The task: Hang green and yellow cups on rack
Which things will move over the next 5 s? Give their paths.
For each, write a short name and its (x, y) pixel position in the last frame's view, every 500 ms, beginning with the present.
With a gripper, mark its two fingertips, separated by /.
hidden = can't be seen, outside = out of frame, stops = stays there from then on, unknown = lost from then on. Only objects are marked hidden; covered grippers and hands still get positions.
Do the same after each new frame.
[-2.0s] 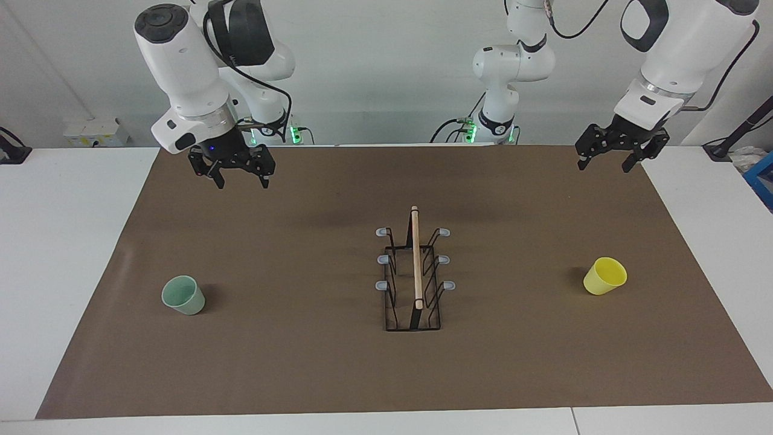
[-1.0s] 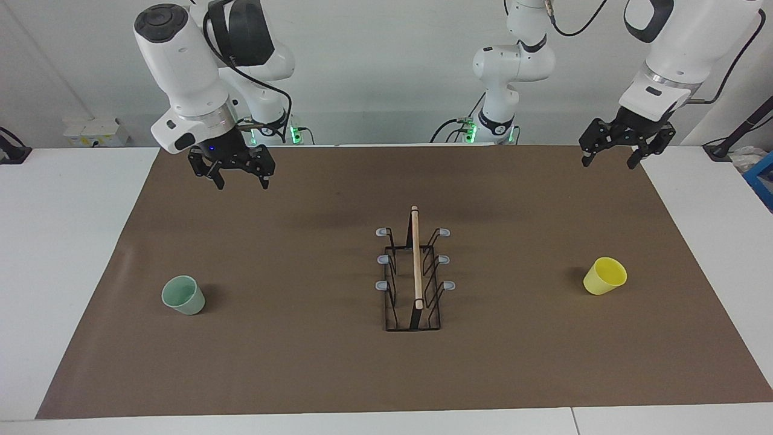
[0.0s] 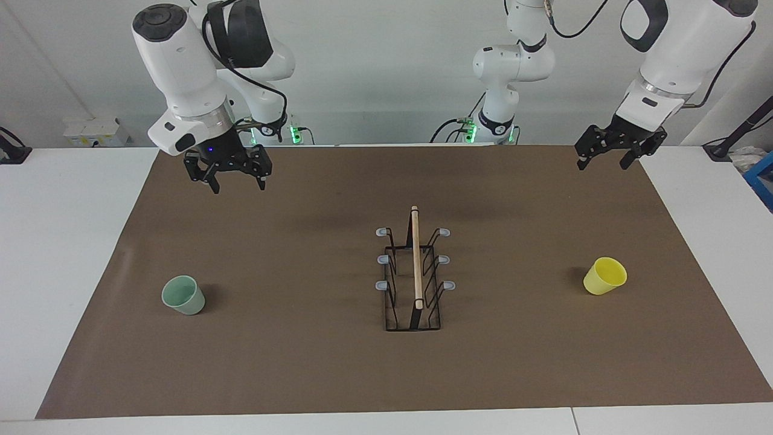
robot's left gripper: (583, 166)/(623, 165) (591, 184)/(622, 173) (596, 211)/(614, 194) (619, 249)/(614, 223) (662, 277)/(636, 249) (650, 282)/(620, 257) (625, 282)/(594, 262) (617, 290)/(583, 272) (618, 296)/(585, 279) (616, 302)/(590, 290) (625, 305)/(601, 290)
robot's right gripper: (218, 190)/(261, 187) (202, 203)/(246, 196) (192, 227)/(233, 215) (180, 242)/(217, 225) (180, 247)/(204, 222) (197, 264)/(203, 233) (211, 285)/(211, 256) (194, 294)/(193, 268) (200, 295)/(198, 272) (211, 306)/(200, 284) (202, 310)/(190, 288)

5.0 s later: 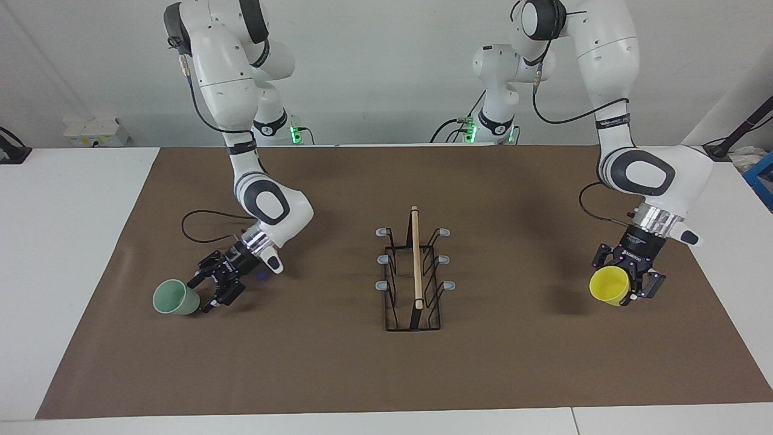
green cup: (176, 297) (179, 294) (178, 294) (176, 294) (174, 294) (172, 293) (181, 285) (181, 264) (193, 246) (229, 229) (251, 214)
yellow cup: (611, 285) (629, 274) (580, 252) (530, 230) (484, 235) (465, 245) (450, 241) (441, 230) (436, 236) stops
robot's left gripper: (624, 306)/(600, 290) (643, 295)/(623, 280) (602, 265)/(599, 254) (522, 240)/(536, 238) (474, 242)/(492, 244) (453, 253)/(473, 256) (438, 249)/(459, 252) (431, 235)/(452, 239) (422, 224)/(451, 228) (439, 222)/(470, 225) (519, 222)/(555, 222)
robot's right gripper: (202, 310)/(190, 288) (206, 306)/(194, 285) (189, 305)/(179, 283) (184, 309)/(171, 287) (179, 311)/(166, 289) (176, 311)/(166, 295) (185, 302)/(182, 286) (183, 279)/(187, 263) (184, 259)/(196, 240) (223, 241)/(240, 220) (249, 235)/(265, 211)

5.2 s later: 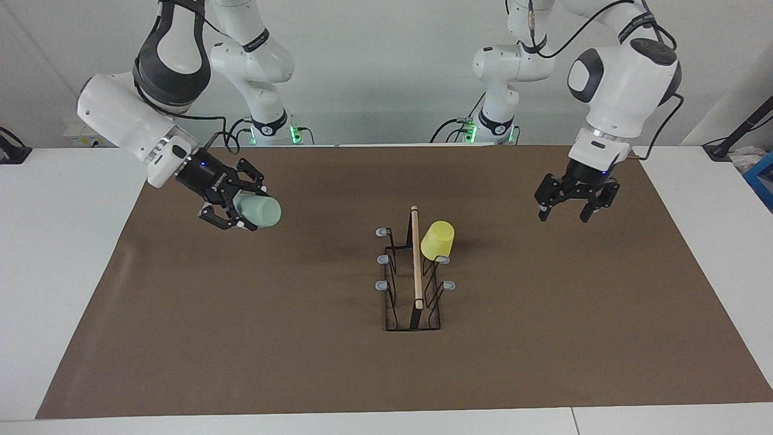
green cup: (256, 209) (293, 193) (345, 204) (375, 212) (384, 220) (384, 224) (387, 230) (391, 237) (387, 239) stops
robot's left gripper: (547, 217)/(586, 219) (592, 185)/(636, 188) (590, 163)/(634, 166) (584, 160)/(628, 164) stops
robot's right gripper: (258, 228)/(273, 204) (297, 209)/(310, 185) (353, 218)/(367, 195) (372, 231)/(386, 209) (385, 234)/(400, 213) (381, 241)/(398, 220) (387, 245)/(403, 225) (390, 252)/(404, 231) (388, 253)/(403, 231) (372, 260)/(394, 235) (354, 264)/(376, 241)

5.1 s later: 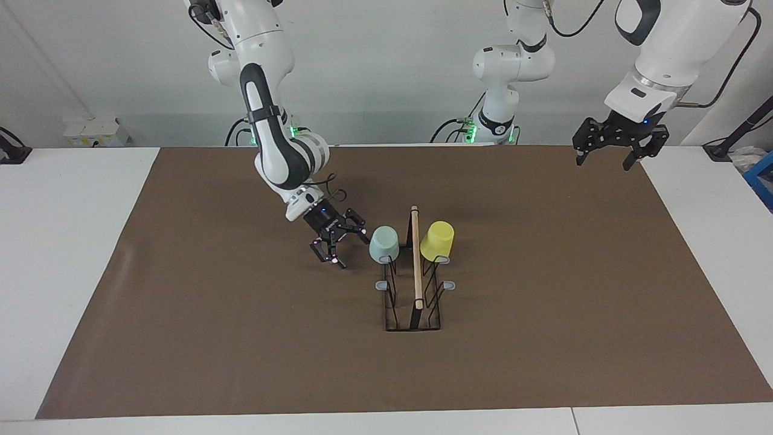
robot's right gripper: (346, 267)/(367, 244) (323, 274)/(339, 253) (297, 281)/(310, 262) (239, 289)/(243, 270) (216, 277)/(216, 251) (222, 240)/(238, 208) (233, 213)/(261, 185) (207, 205)/(243, 187) (216, 196)/(256, 188) stops

